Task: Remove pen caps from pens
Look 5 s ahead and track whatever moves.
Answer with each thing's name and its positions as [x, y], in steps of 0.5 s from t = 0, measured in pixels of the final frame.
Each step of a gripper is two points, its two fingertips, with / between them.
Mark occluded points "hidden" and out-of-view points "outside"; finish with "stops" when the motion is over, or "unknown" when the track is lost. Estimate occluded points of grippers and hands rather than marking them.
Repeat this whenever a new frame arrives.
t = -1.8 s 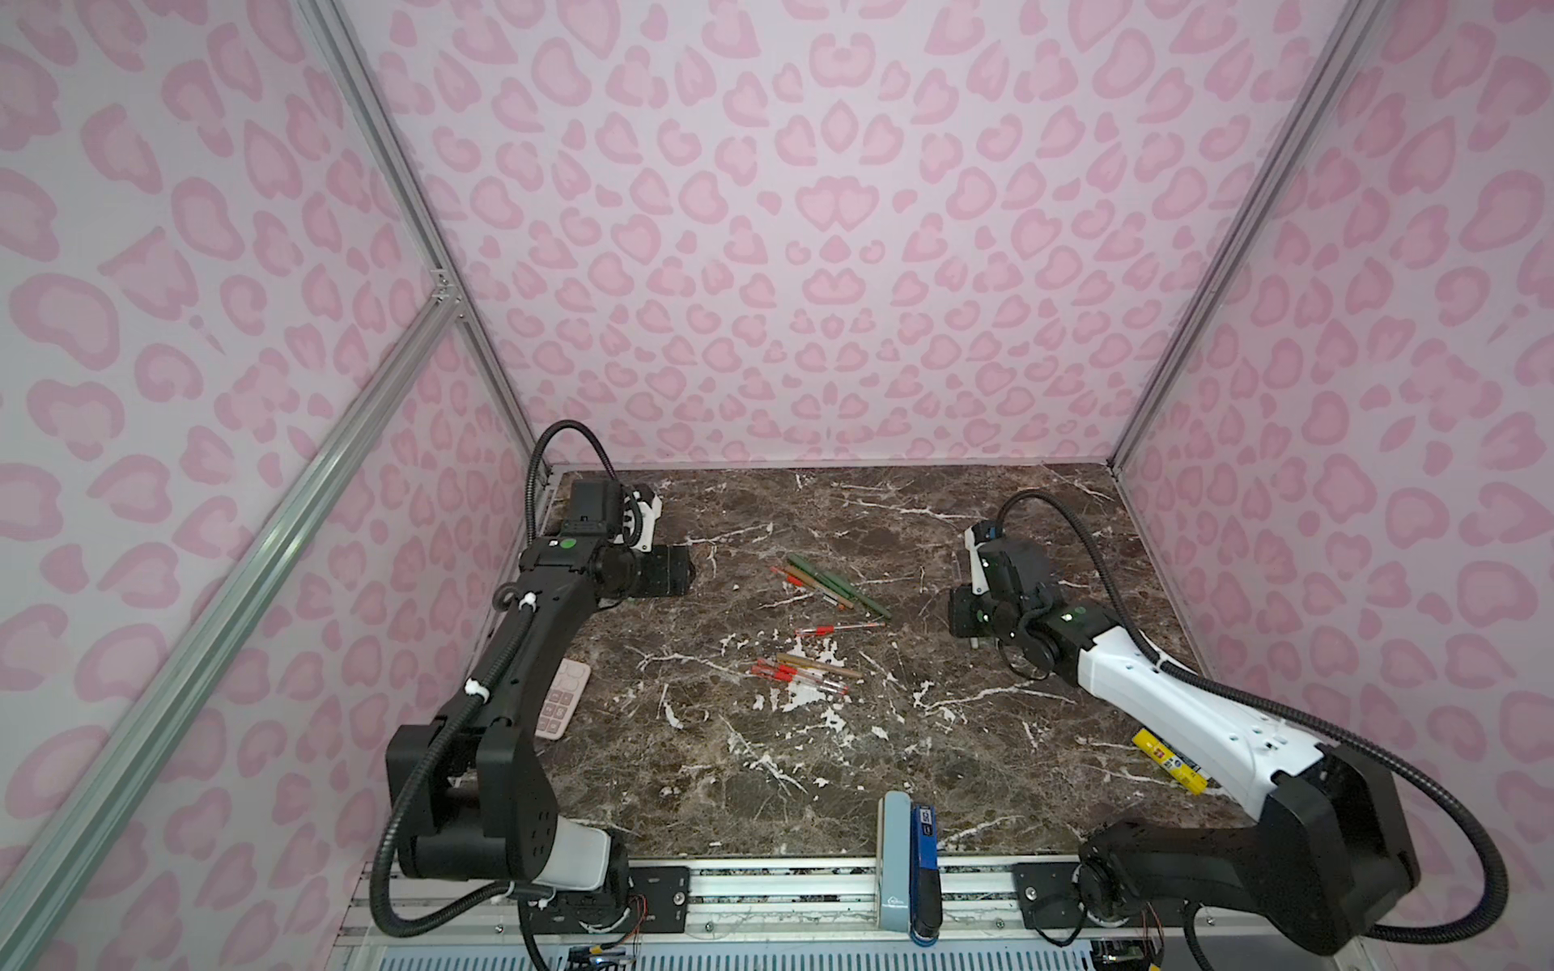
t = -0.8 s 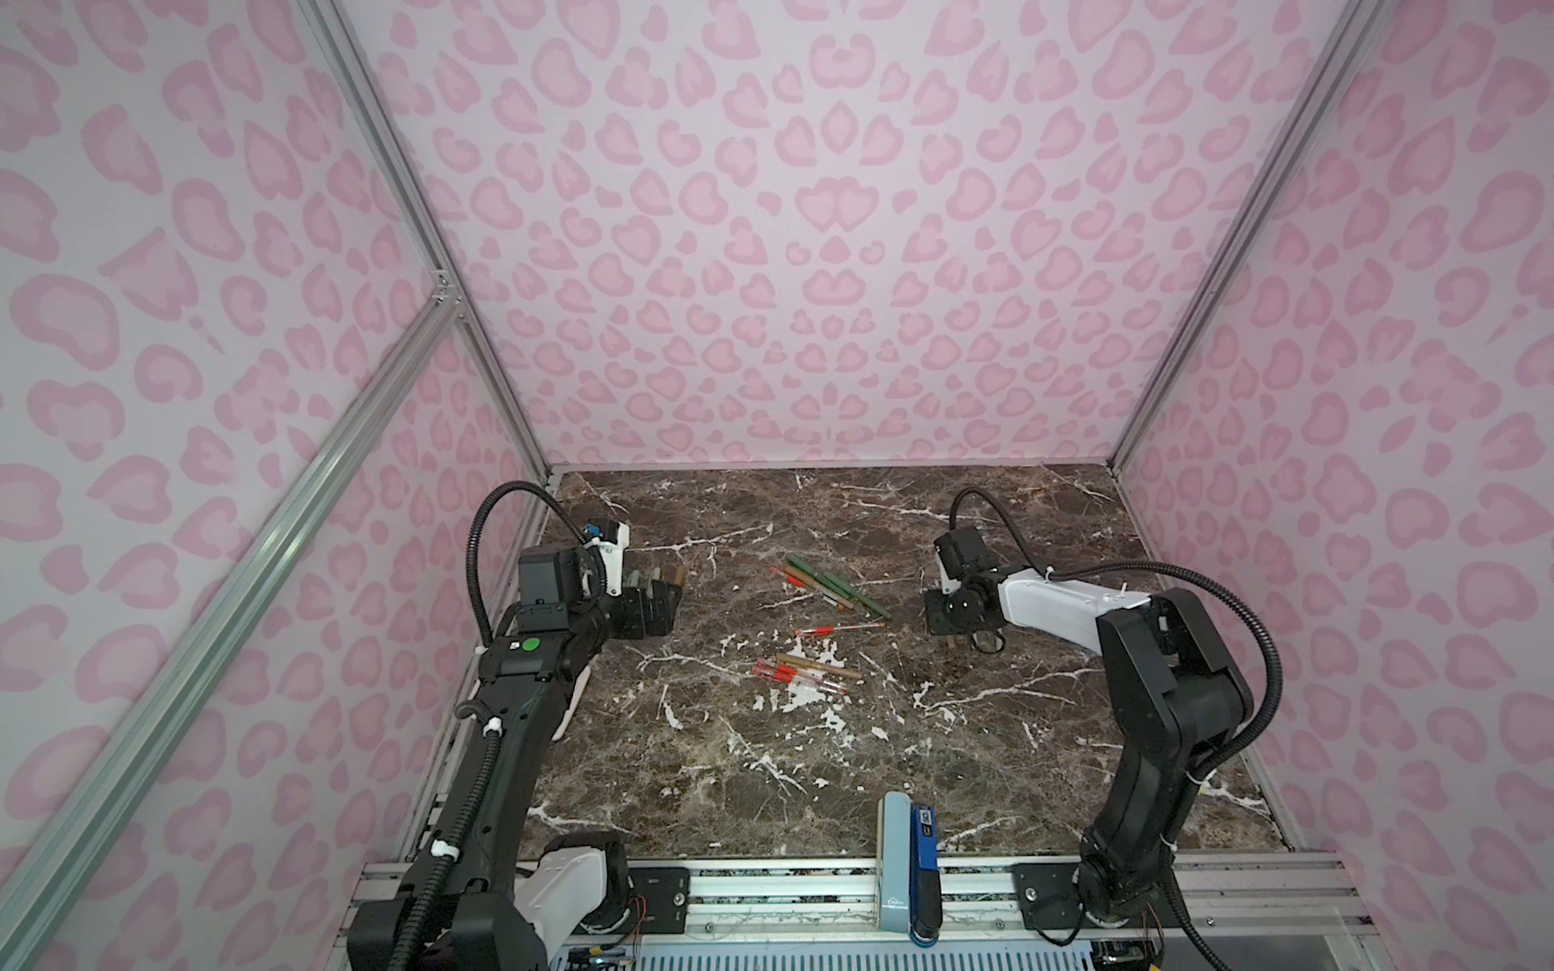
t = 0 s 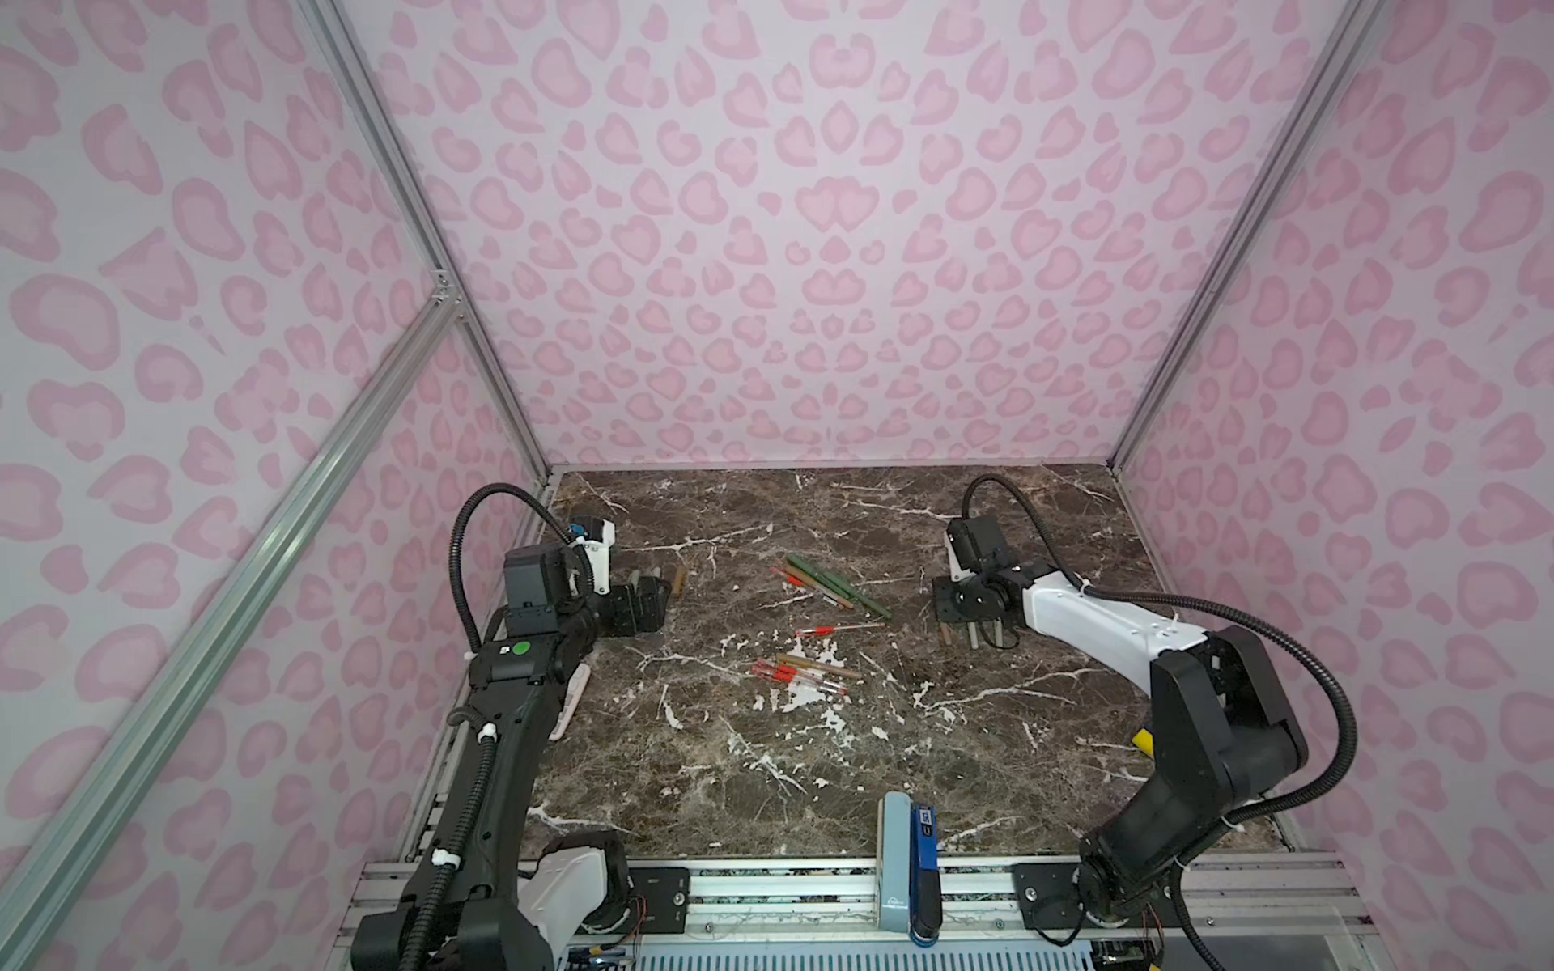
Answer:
tan pen body: [823, 668] [823, 668] [823, 668] [823, 668] [822, 665] [818, 650] [762, 640] [723, 634] [716, 629] [719, 626] [744, 649]
tan pen cap: [792, 660] [792, 660] [792, 660] [792, 660] [792, 652] [788, 633] [735, 615] [698, 606] [692, 603] [692, 595] [673, 563]
robot's left gripper: [609, 587]/[668, 586] [606, 586]/[665, 583] [603, 586]/[662, 582] [604, 587]/[663, 583] [604, 586]/[662, 582] [605, 586]/[663, 581] [648, 588]/[691, 580] [677, 592]/[705, 587] [693, 585]/[696, 584] [686, 575]/[691, 573] [661, 529]/[666, 527]
robot's right gripper: [938, 603]/[956, 602] [885, 642]/[908, 631] [851, 669]/[865, 655] [831, 672]/[843, 659] [818, 669]/[823, 661] [826, 658]/[828, 654] [761, 637]/[764, 634] [706, 627]/[709, 624] [699, 625]/[703, 622] [700, 620]/[704, 617] [744, 666]/[747, 663]

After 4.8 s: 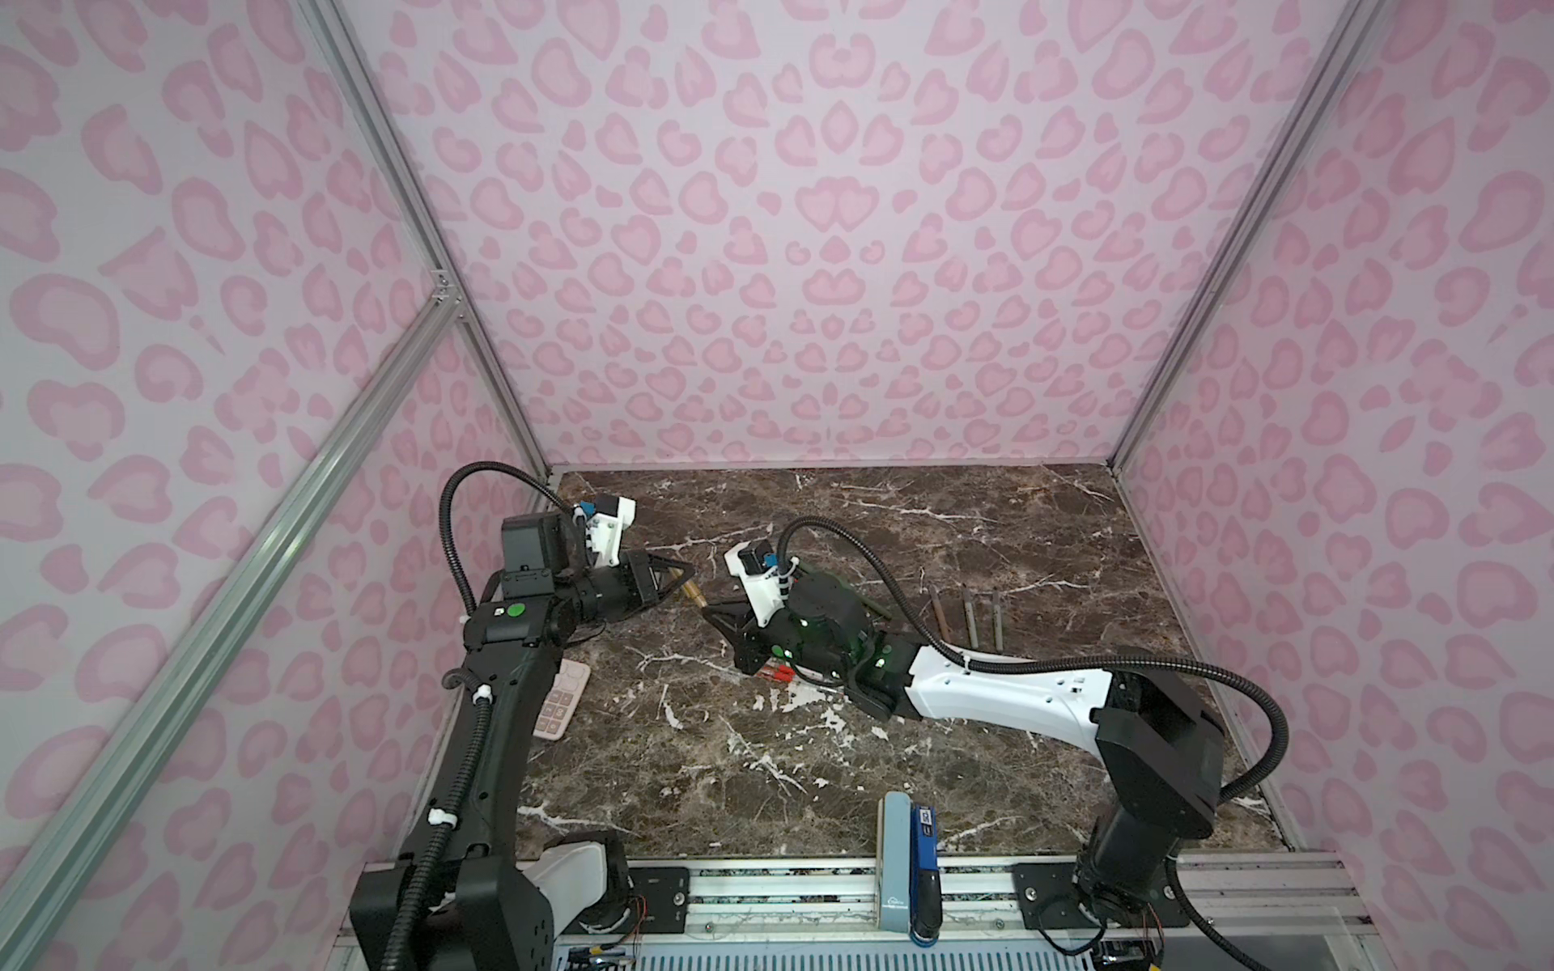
tan pen body: [721, 624] [783, 662] [863, 638] [953, 660] [975, 654] [955, 633] [936, 614] [922, 609] stops
tan pen cap: [692, 590] [662, 537] [677, 524] [704, 553] [702, 578] stops
robot's left gripper: [682, 568]/[687, 566] [657, 524]/[663, 522] [677, 527]/[683, 525] [702, 556]/[708, 555] [699, 581]/[709, 580] [690, 571]/[709, 570] [667, 564]/[709, 562] [643, 596]/[699, 601] [620, 592]/[679, 592] [611, 588]/[671, 587] [608, 586]/[669, 585]
robot's right gripper: [708, 618]/[712, 615] [759, 659]/[762, 657] [857, 628]/[861, 627] [951, 642]/[954, 642] [971, 645]/[975, 645] [966, 642]/[970, 642] [936, 610]/[940, 610] [913, 601]/[916, 601] [916, 605]/[921, 605] [913, 596]/[930, 595] [873, 596]/[890, 591]

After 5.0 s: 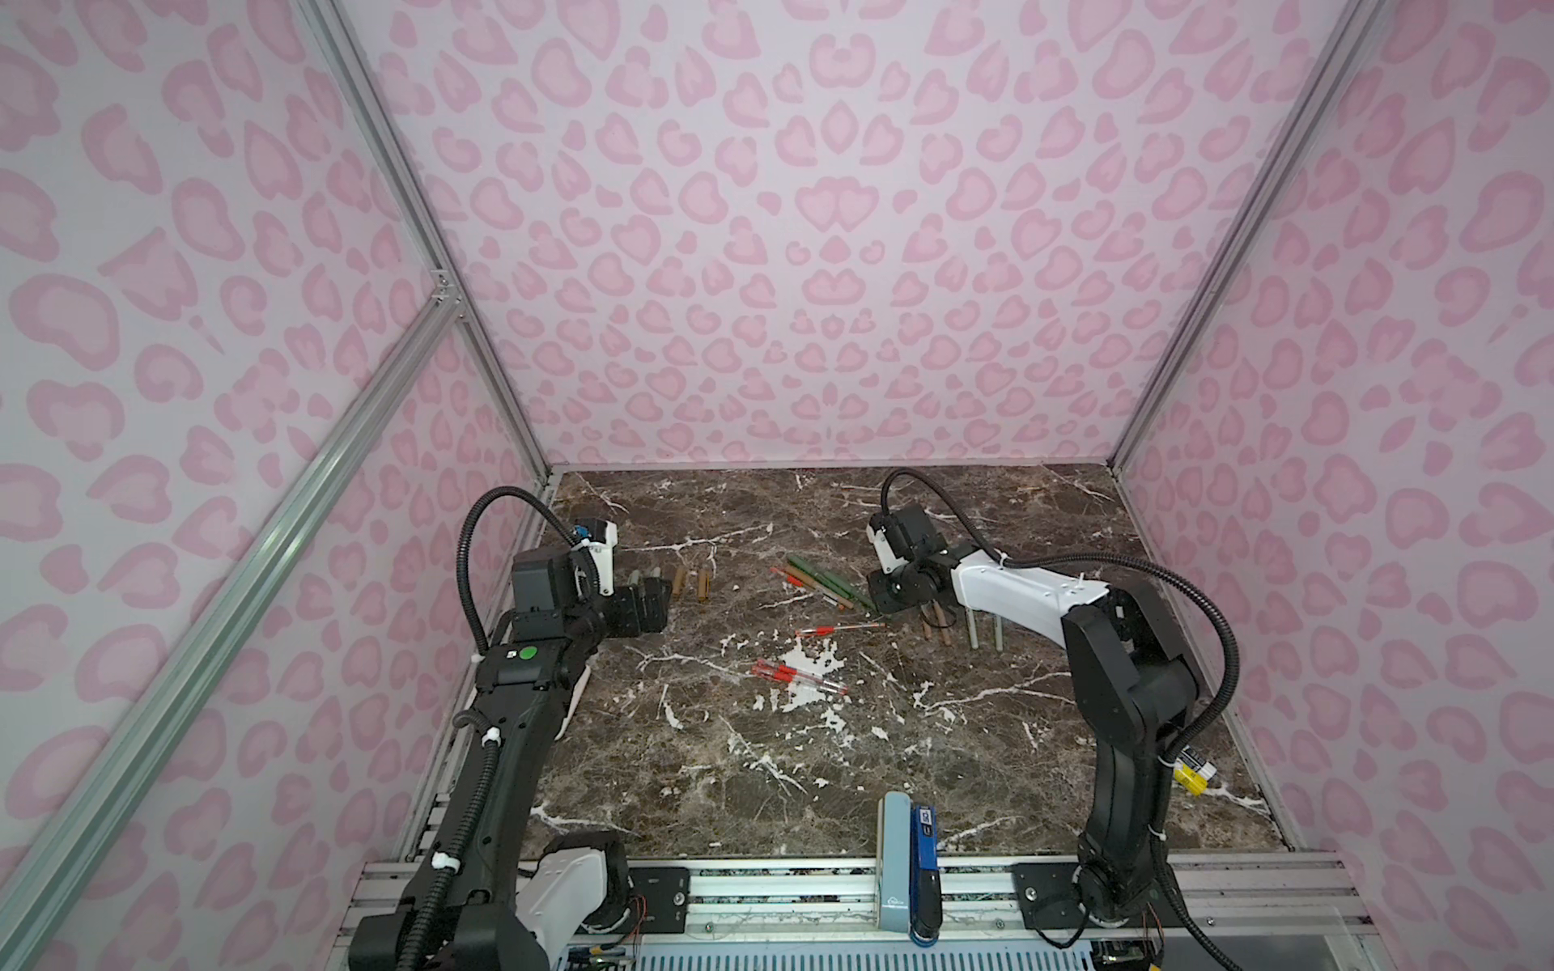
green pen body: [855, 595] [856, 595] [864, 595] [876, 581] [807, 600] [737, 622] [720, 636] [716, 638] [716, 638] [797, 635] [878, 632]
green pen cap: [818, 573] [822, 572] [847, 568] [857, 550] [787, 568] [714, 589] [696, 607] [694, 609] [694, 609] [707, 596] [719, 582]
robot's left gripper: [608, 587]/[669, 585] [606, 588]/[667, 586] [601, 589]/[662, 586] [613, 588]/[671, 583] [648, 589]/[692, 581] [676, 588]/[704, 581] [699, 585]/[703, 584] [695, 586]/[700, 584] [694, 587]/[699, 586] [677, 563]/[682, 561] [683, 556]/[688, 554]
robot's right gripper: [873, 595]/[890, 590] [864, 609]/[879, 602] [871, 596]/[872, 595] [877, 582]/[879, 582] [804, 610]/[806, 609] [734, 635]/[736, 634] [713, 642]/[715, 640] [700, 642]/[713, 633] [704, 641]/[706, 639] [760, 688]/[763, 686] [834, 650]/[837, 649]

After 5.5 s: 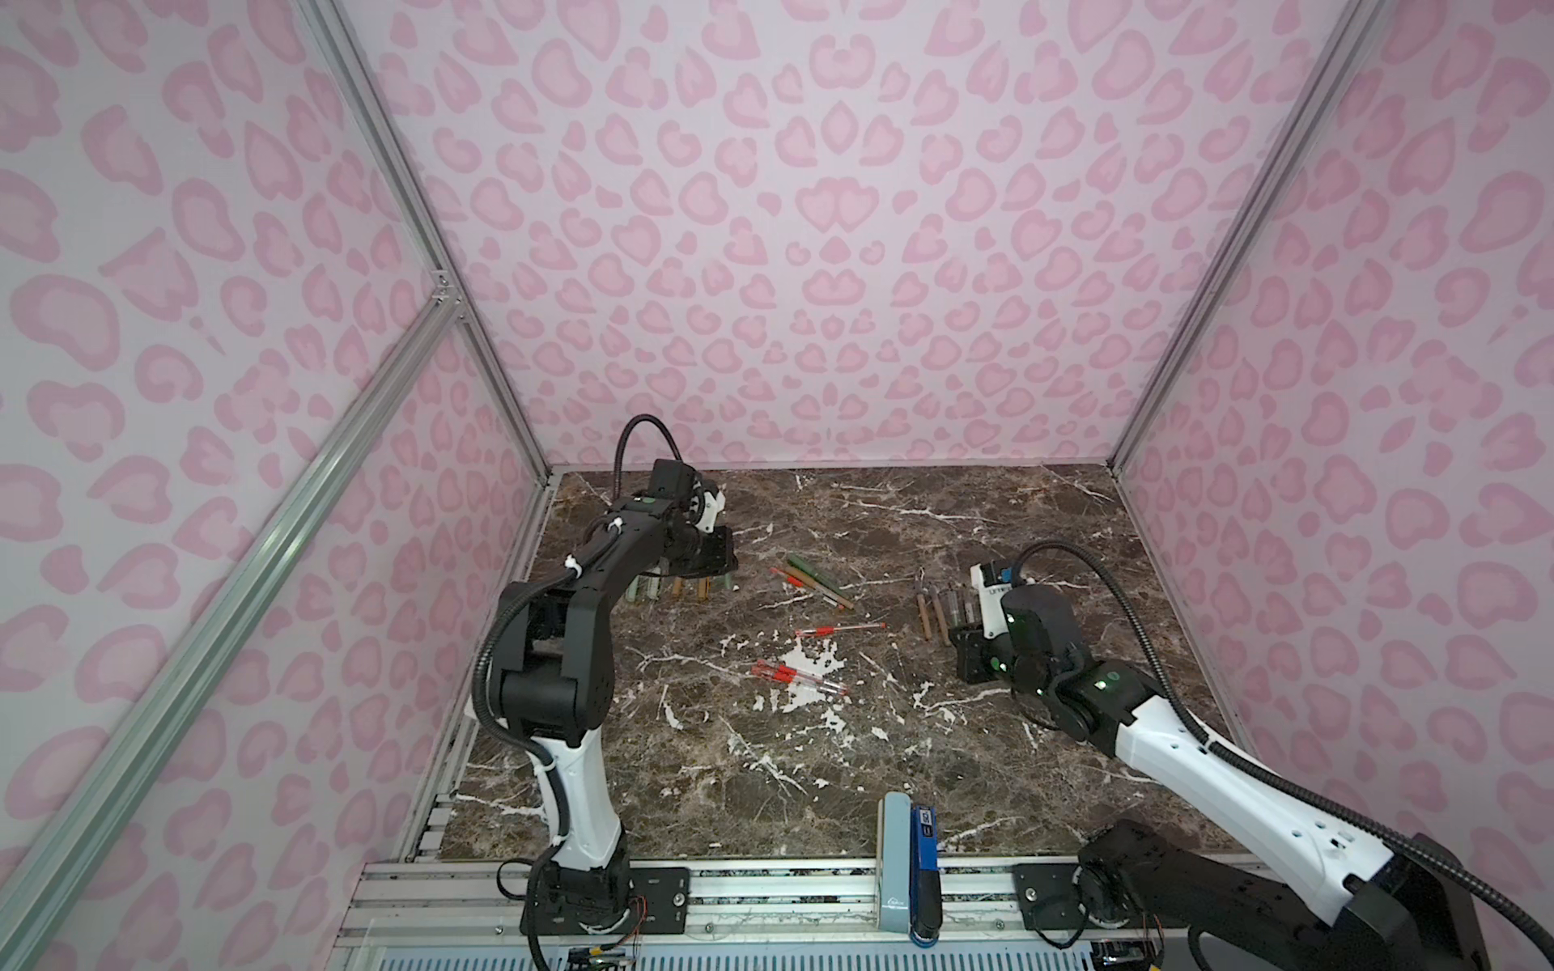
green pen body: [959, 629] [1002, 638] [1016, 640] [1024, 630] [1031, 618] [1041, 624] [1046, 626] [1046, 626] [1046, 626] hidden hidden
robot's left gripper: [731, 565]/[738, 564] [735, 582]/[741, 581] [733, 579]/[742, 579] [717, 565]/[741, 564] [695, 575]/[740, 576] [663, 596]/[718, 608] [634, 587]/[691, 593] [629, 585]/[686, 590] [623, 584]/[680, 588] [615, 582]/[674, 585] [610, 581]/[669, 582]
robot's right gripper: [952, 632]/[956, 632] [1002, 642]/[1005, 642] [1012, 648]/[1016, 648] [1025, 640]/[1028, 641] [1031, 611]/[1034, 612] [1045, 630]/[1048, 630] [1041, 626]/[1057, 628] [1028, 611]/[1047, 611] [897, 577]/[914, 573] [817, 570]/[831, 564] [815, 581]/[825, 577]

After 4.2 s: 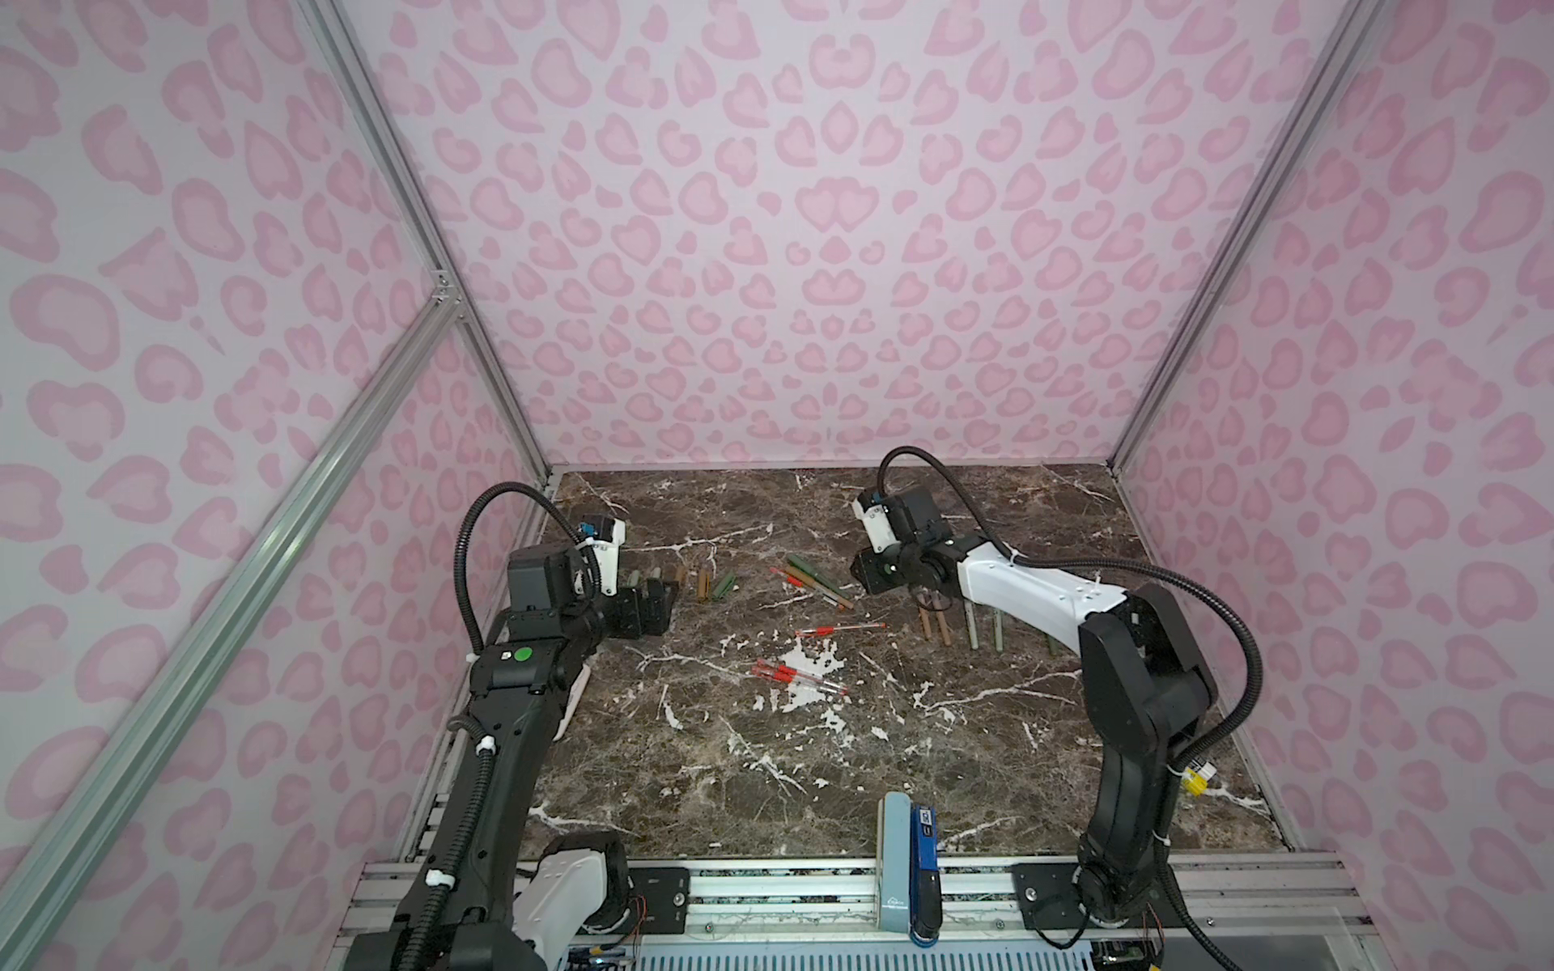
green pen body: [828, 585] [828, 585] [824, 585] [822, 585] [823, 585] [823, 585] [828, 579] [811, 591] [766, 609] [725, 617] [725, 630]
green pen cap: [799, 566] [799, 566] [800, 564] [804, 563] [807, 564] [808, 565] [812, 556] [794, 564] [749, 578] [708, 585] [708, 600]
robot's left gripper: [619, 583]/[677, 586] [612, 580]/[670, 583] [609, 580]/[668, 582] [609, 581]/[667, 582] [610, 583]/[668, 583] [610, 583]/[668, 583] [610, 583]/[668, 583] [619, 584]/[674, 583] [670, 594]/[704, 587] [701, 582]/[716, 579] [705, 583]/[710, 582]
robot's right gripper: [852, 571]/[867, 566] [815, 578]/[828, 572] [815, 580]/[824, 577] [823, 578]/[828, 575] [829, 578]/[834, 576] [826, 587]/[833, 584] [828, 584]/[830, 583] [822, 587]/[825, 586] [757, 625]/[759, 624] [714, 621]/[716, 620] [714, 627]/[716, 625]

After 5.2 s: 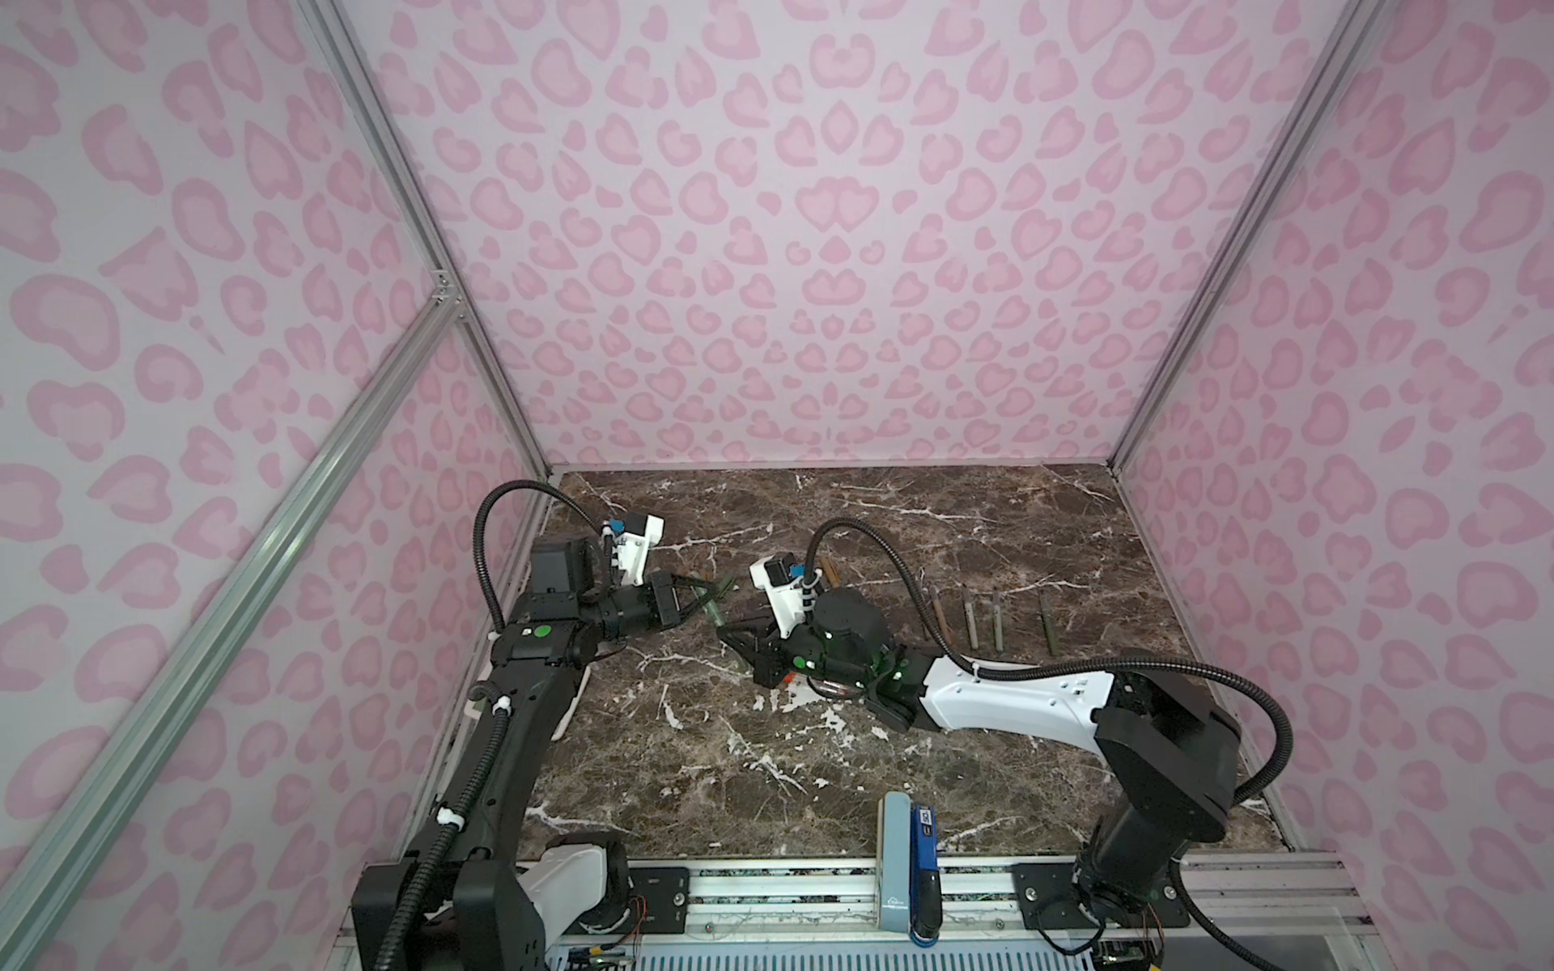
green pen body: [731, 636] [835, 658] [983, 648] [1003, 659] [1022, 670] [1030, 641] [1025, 604] [1020, 619] stops
green pen cap: [711, 604] [704, 544] [750, 553] [748, 566] [745, 578] stops
robot's left gripper: [707, 586]/[711, 585] [703, 540]/[708, 539] [748, 554]/[754, 554] [749, 577]/[755, 577] [742, 582]/[753, 583] [729, 558]/[756, 560] [687, 583]/[744, 596] [640, 593]/[700, 604] [617, 584]/[678, 590] stops
robot's right gripper: [725, 634]/[727, 632] [824, 649]/[826, 648] [974, 631]/[977, 631] [1019, 654]/[1022, 654] [1018, 658]/[1021, 658] [1031, 637]/[1035, 637] [1032, 605]/[1035, 605] [1020, 612]/[1023, 612] [1022, 621]/[1035, 621] [1008, 585]/[1024, 585] [889, 576]/[908, 571]

